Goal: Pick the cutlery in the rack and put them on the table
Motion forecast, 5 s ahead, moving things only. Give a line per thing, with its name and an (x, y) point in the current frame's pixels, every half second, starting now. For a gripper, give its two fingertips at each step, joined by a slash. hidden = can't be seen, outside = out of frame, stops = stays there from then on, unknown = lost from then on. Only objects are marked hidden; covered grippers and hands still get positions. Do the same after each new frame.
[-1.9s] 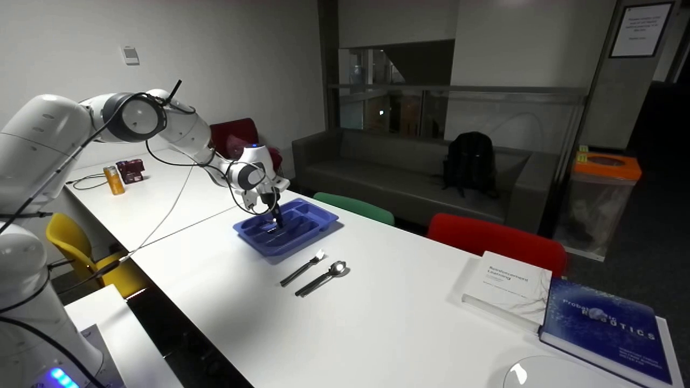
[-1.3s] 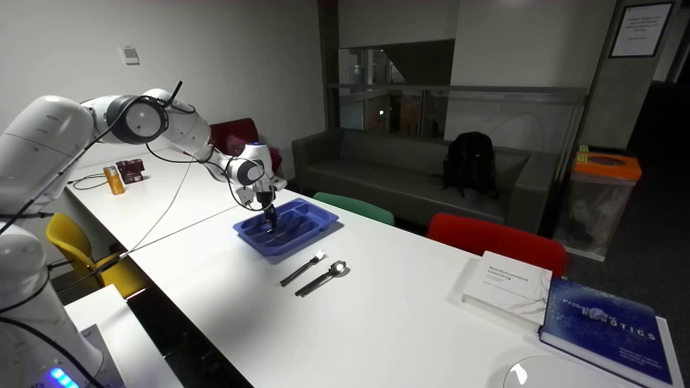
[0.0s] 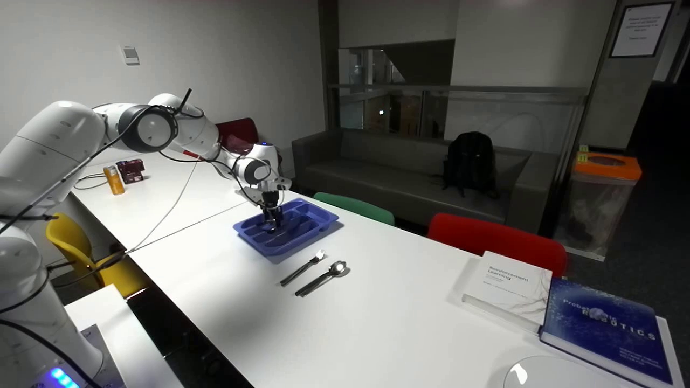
gripper: (279, 228)/(268, 221) (279, 229)/(269, 222) (280, 231)/(270, 223) (282, 233)/(272, 225) (282, 235)/(272, 227) (282, 234)/(272, 226) (281, 233)/(272, 226) (279, 229)/(276, 226) (278, 227)/(278, 227) (279, 221)/(279, 221) (280, 209)/(279, 209)

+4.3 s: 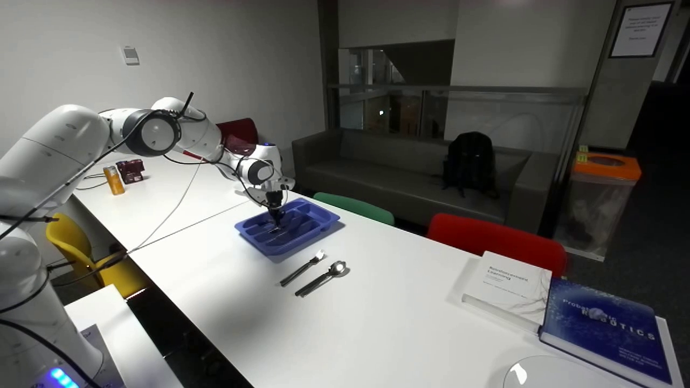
gripper: (279, 226)/(278, 226) (279, 214)/(279, 214) (282, 208)/(278, 205) (283, 210)/(273, 205) (281, 218)/(271, 213) (285, 224)/(275, 218) (284, 229)/(275, 222) (282, 232)/(273, 224) (283, 233)/(277, 227) stops

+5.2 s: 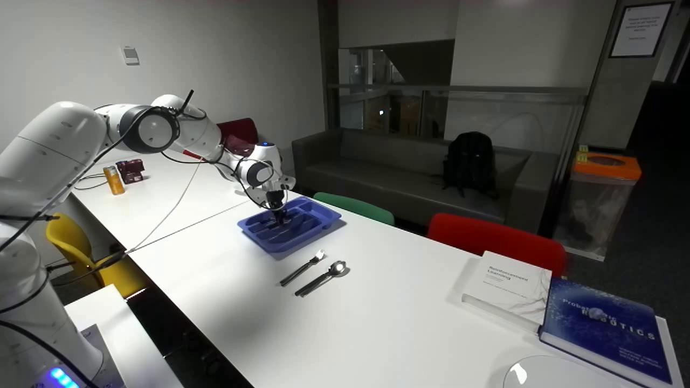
metal table knife: (277, 224) (280, 206) (285, 195) (290, 191) (296, 195) (301, 198) (300, 200) (306, 207) (320, 219) (328, 233) (329, 245)
metal table knife: (276, 222) (280, 204) (285, 192) (290, 188) (295, 192) (300, 195) (299, 197) (305, 204) (319, 215) (327, 230) (328, 241)
gripper: (282, 225)/(280, 223) (284, 206)/(282, 205) (290, 193)/(288, 192) (298, 186)/(296, 186) (307, 190)/(304, 189) (307, 196)/(304, 195) (305, 198)/(302, 197) (312, 205)/(309, 204) (327, 215)/(324, 214) (336, 232)/(333, 230) (336, 249)/(333, 246)

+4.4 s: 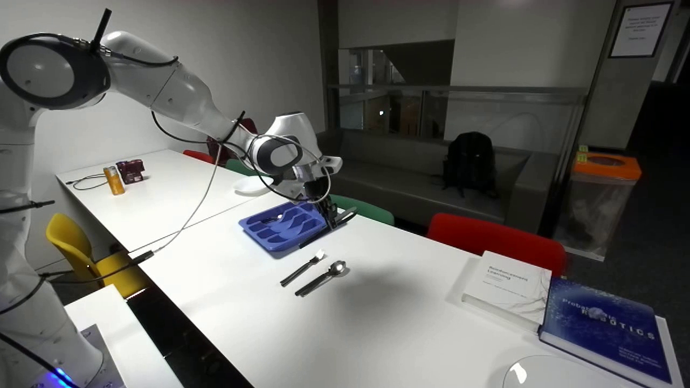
metal table knife: (328, 231) (329, 243) (330, 255) (331, 265) (332, 272) (333, 278) (334, 283) (335, 285) (335, 287) (336, 291) (338, 296)
metal table knife: (327, 227) (328, 239) (329, 250) (330, 261) (331, 268) (332, 275) (333, 280) (334, 282) (333, 284) (334, 288) (335, 292)
gripper: (335, 228)/(332, 226) (337, 246)/(334, 244) (334, 256)/(331, 253) (338, 264)/(334, 260) (335, 270)/(331, 267) (338, 277)/(334, 274) (342, 284)/(338, 280) (342, 283)/(338, 280) (342, 286)/(338, 283) (343, 288)/(338, 285) (345, 296)/(339, 292)

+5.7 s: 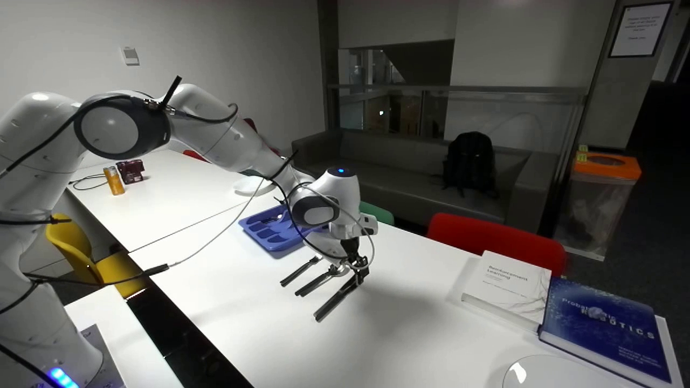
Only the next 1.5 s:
gripper: (360, 284)/(339, 270) (345, 252)/(331, 238) (319, 240)/(310, 227) (303, 223)/(294, 213)

